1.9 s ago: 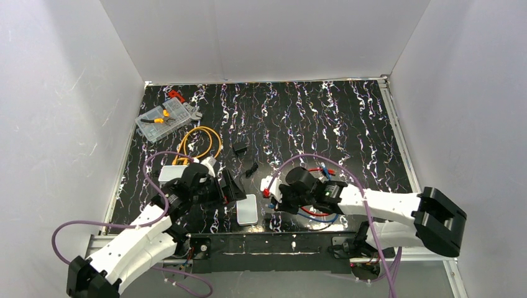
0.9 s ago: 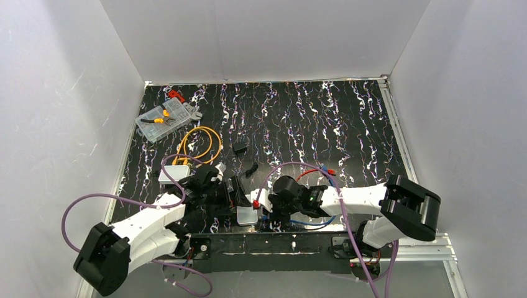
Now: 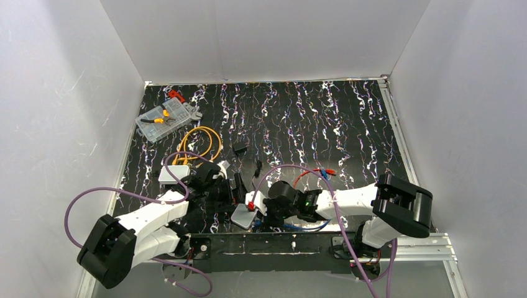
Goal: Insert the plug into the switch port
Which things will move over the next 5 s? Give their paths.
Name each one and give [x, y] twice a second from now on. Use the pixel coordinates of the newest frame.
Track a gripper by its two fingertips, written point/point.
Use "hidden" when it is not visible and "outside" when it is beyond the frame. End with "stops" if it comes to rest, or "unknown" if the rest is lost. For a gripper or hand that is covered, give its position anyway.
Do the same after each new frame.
robot's left gripper: [239, 209]/[255, 203] [235, 209]/[252, 204] [235, 210]/[251, 204] [234, 210]/[250, 204] [234, 210]/[250, 204] [233, 210]/[250, 204] [231, 212]/[248, 206] [228, 214]/[246, 208] stops

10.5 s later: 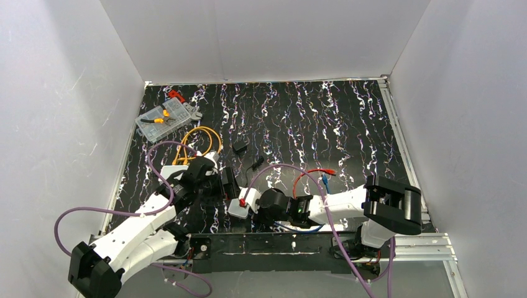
blue ethernet cable: [309, 216] [309, 215] [309, 215] [309, 215] [309, 215] [309, 215] [309, 215] [309, 214] [310, 207] [311, 201] [310, 195]
red ethernet cable: [311, 193] [313, 193] [315, 194] [316, 194] [316, 194] [316, 194] [316, 194] [316, 190] [315, 181] [320, 176] [317, 164]
robot's right gripper: [255, 214]/[255, 214] [262, 213]/[268, 201] [286, 174]/[304, 166] [311, 170]/[331, 172] [317, 163]/[335, 172] [320, 163]/[336, 175] [316, 160]/[331, 172] [315, 153]/[325, 161] [312, 146]/[316, 149] [310, 145]/[313, 146] [303, 129]/[305, 130]

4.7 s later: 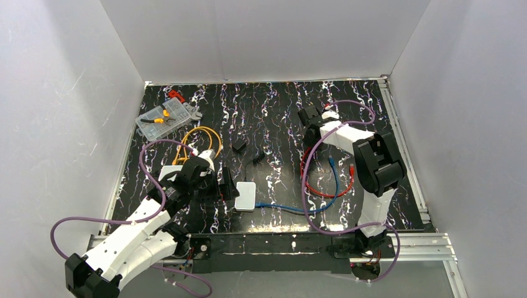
red ethernet cable: [321, 174] [316, 160] [318, 148] [324, 144] [318, 153] [311, 153] [308, 149] [316, 146] [312, 155] [302, 167] [293, 174]
robot's left gripper: [218, 196]/[239, 194] [218, 196]/[239, 194] [219, 195]/[240, 193] [221, 195]/[241, 193] [221, 195]/[241, 194] [222, 196]/[242, 195] [222, 196]/[242, 194] [223, 196]/[243, 195] [231, 182]/[248, 184] [234, 178]/[250, 180] [237, 184]/[251, 185]
robot's right gripper: [311, 145]/[313, 146] [303, 130]/[305, 131] [314, 110]/[316, 112] [331, 114]/[332, 115] [330, 108]/[331, 109] [333, 99]/[335, 100] [311, 118]/[313, 119] [304, 115]/[305, 115] [295, 138]/[297, 137] [279, 172]/[280, 170] [263, 192]/[264, 189]

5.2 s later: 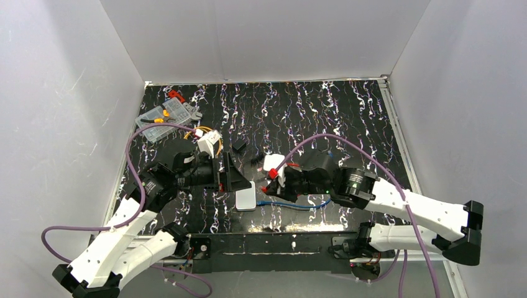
red ethernet cable: [290, 175] [282, 171] [276, 171] [274, 171] [273, 170] [275, 170] [285, 174] [287, 172] [287, 171] [284, 169] [289, 169]
robot's left gripper: [236, 184]/[251, 185] [241, 189]/[250, 189] [243, 188]/[250, 188] [246, 189]/[248, 189] [247, 189]/[248, 189] [247, 190]/[248, 190] [250, 193]/[251, 193] [253, 193]/[253, 193] [252, 195]/[252, 195] stops
robot's right gripper: [266, 191]/[266, 188] [257, 192]/[257, 189] [251, 193]/[252, 190] [250, 190]/[250, 187] [248, 191]/[249, 188] [249, 198]/[251, 179] [260, 207]/[261, 186] [256, 207]/[257, 189] [254, 204]/[255, 190] [254, 199]/[254, 194] [254, 197]/[255, 194]

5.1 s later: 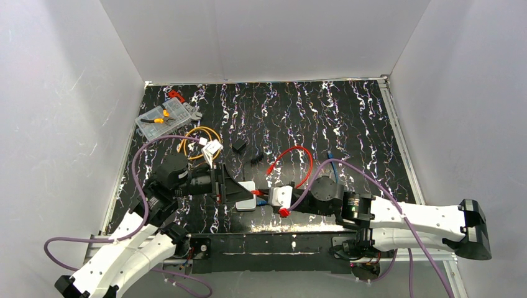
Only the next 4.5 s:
red ethernet cable: [290, 169] [302, 161] [302, 164] [294, 169] [287, 170] [283, 170] stops
robot's left gripper: [245, 191]/[253, 196] [229, 190]/[246, 189] [225, 201]/[244, 196] [228, 200]/[245, 194] [233, 193]/[244, 188] [239, 192]/[244, 190] [241, 191]/[245, 190] stops
robot's right gripper: [258, 193]/[258, 190] [270, 175]/[271, 172] [279, 180]/[280, 178] [272, 192]/[273, 190] [265, 194]/[266, 192] [263, 196]/[263, 194] [263, 199]/[264, 196] stops

